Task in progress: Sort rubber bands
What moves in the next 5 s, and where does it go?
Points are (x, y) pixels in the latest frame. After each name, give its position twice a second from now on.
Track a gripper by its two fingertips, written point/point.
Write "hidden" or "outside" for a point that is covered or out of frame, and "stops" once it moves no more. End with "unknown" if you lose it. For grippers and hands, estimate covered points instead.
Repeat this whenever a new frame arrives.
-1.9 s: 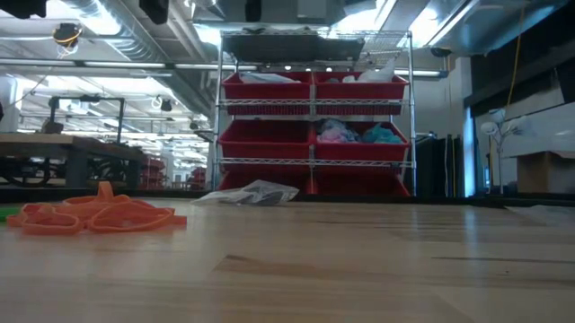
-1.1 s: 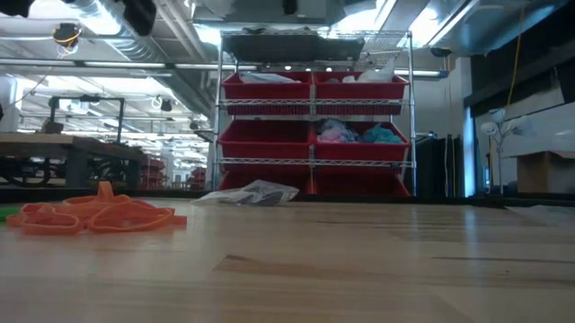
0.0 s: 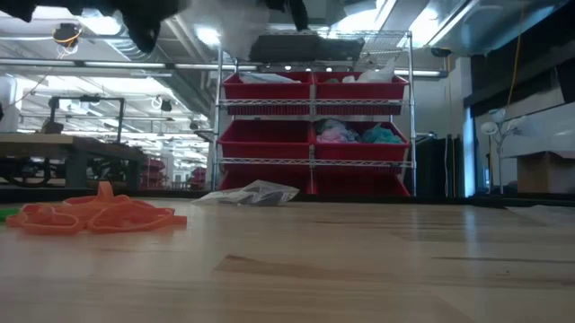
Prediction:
clear plastic zip bag: (225, 20) (227, 30) (227, 39) (243, 42) (254, 43) (248, 35) (246, 31) (260, 44) (265, 65) (251, 138) (248, 164)
robot's left gripper: outside (202, 30)/(194, 2) (207, 35)/(199, 10) (205, 22)/(205, 21) (181, 31)/(181, 31) (198, 15)/(193, 1) (215, 20)/(209, 1) (209, 24)/(209, 24) (196, 16)/(195, 16) (194, 73)/(192, 61) (197, 115)/(198, 104)
robot's right gripper: (221, 3)/(221, 3) (221, 21)/(221, 21) (219, 30)/(219, 30) (217, 28)/(217, 28) (245, 23)/(245, 23) (242, 21)/(242, 21) (235, 12)/(235, 12) (253, 30)/(253, 30) (263, 37)/(263, 37) (243, 141)/(244, 141) (244, 114)/(254, 119)

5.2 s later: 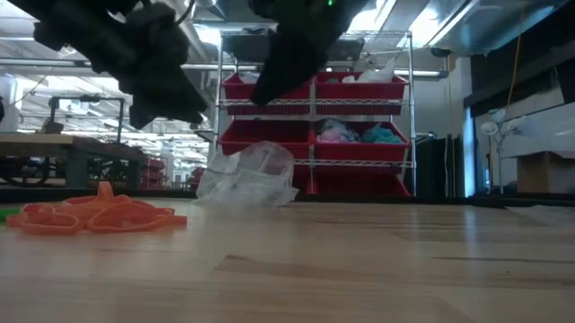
clear plastic zip bag: (246, 175) (242, 176) (218, 177) (199, 176) stops
robot's left gripper: (202, 121)/(205, 111) (202, 161)/(206, 155) (203, 174)/(208, 169) (199, 133)/(201, 124) (198, 121)/(200, 111) (196, 125)/(198, 115) (167, 116)/(166, 101) (138, 151)/(136, 144) (166, 166)/(167, 160) (172, 165)/(174, 159) (143, 170)/(142, 166)
robot's right gripper: (253, 105)/(258, 107) (249, 165)/(254, 162) (239, 175)/(249, 181) (290, 146)/(296, 154) (285, 184)/(295, 201) (252, 175)/(264, 193) (248, 186)/(249, 188) stops

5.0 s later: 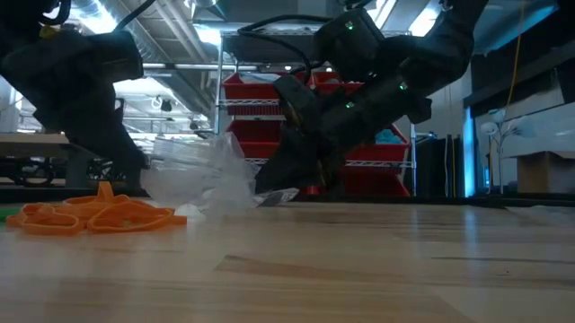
clear plastic zip bag: (203, 178) (200, 178) (200, 178) (203, 176) (210, 174) (210, 174) (204, 176) (197, 177) (184, 175) (172, 171) (189, 176)
robot's left gripper: (143, 170)/(142, 166) (144, 169)/(142, 165) (146, 170)/(143, 167) (142, 182)/(142, 181) (163, 171)/(163, 171) (183, 170)/(183, 170) (205, 182)/(205, 182) (214, 190)/(214, 190) (204, 161)/(204, 161) (182, 119)/(182, 117) (170, 140)/(172, 128)
robot's right gripper: (252, 190)/(252, 190) (251, 189)/(251, 189) (251, 189)/(251, 190) (252, 190)/(252, 190) (252, 189)/(252, 190) (251, 190)/(251, 190) (249, 188)/(249, 188) (211, 217)/(211, 217) (214, 214)/(214, 214) (217, 190)/(218, 190) (245, 129)/(257, 143)

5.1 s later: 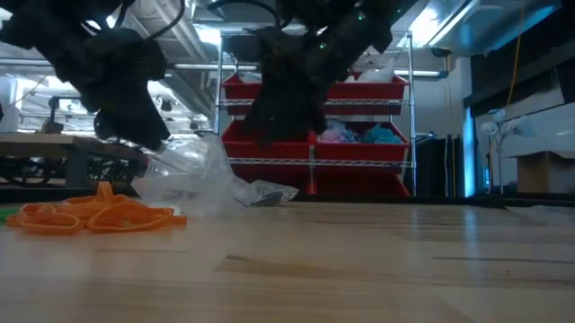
clear plastic zip bag: (192, 178) (192, 178) (186, 123) (171, 5) (205, 5) (198, 12) (200, 8) (201, 5) stops
robot's left gripper: (163, 150)/(166, 138) (180, 169)/(183, 160) (210, 54)/(210, 54) outside outside outside outside outside outside outside outside
robot's right gripper: (244, 130)/(258, 144) (236, 136)/(252, 147) (254, 45)/(265, 66) outside outside outside outside outside outside outside outside

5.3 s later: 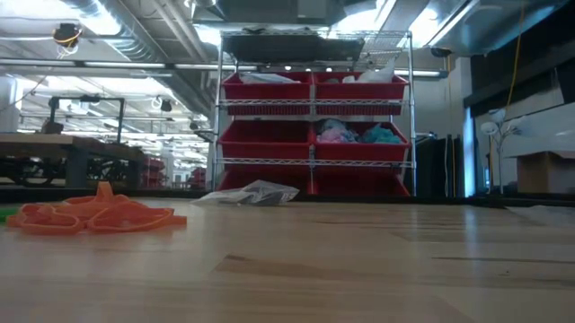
clear plastic zip bag: (202, 1) (202, 1) (202, 1) (202, 1) (202, 1) (202, 2) (204, 6) (205, 10) (203, 15) (207, 20) (203, 22)

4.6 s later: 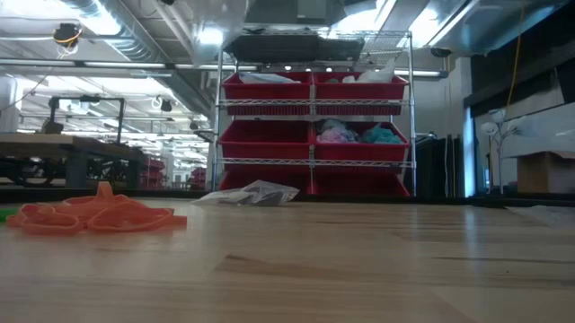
clear plastic zip bag: (208, 22) (201, 22) (207, 28) (213, 33) (219, 38) (229, 44) (239, 50) (240, 51) (207, 27) (216, 22) (174, 18)
robot's left gripper: outside outside (203, 0)/(203, 0) outside (230, 2)/outside (239, 2)/outside (225, 31)/(225, 31) (192, 25)/(192, 25) outside outside outside

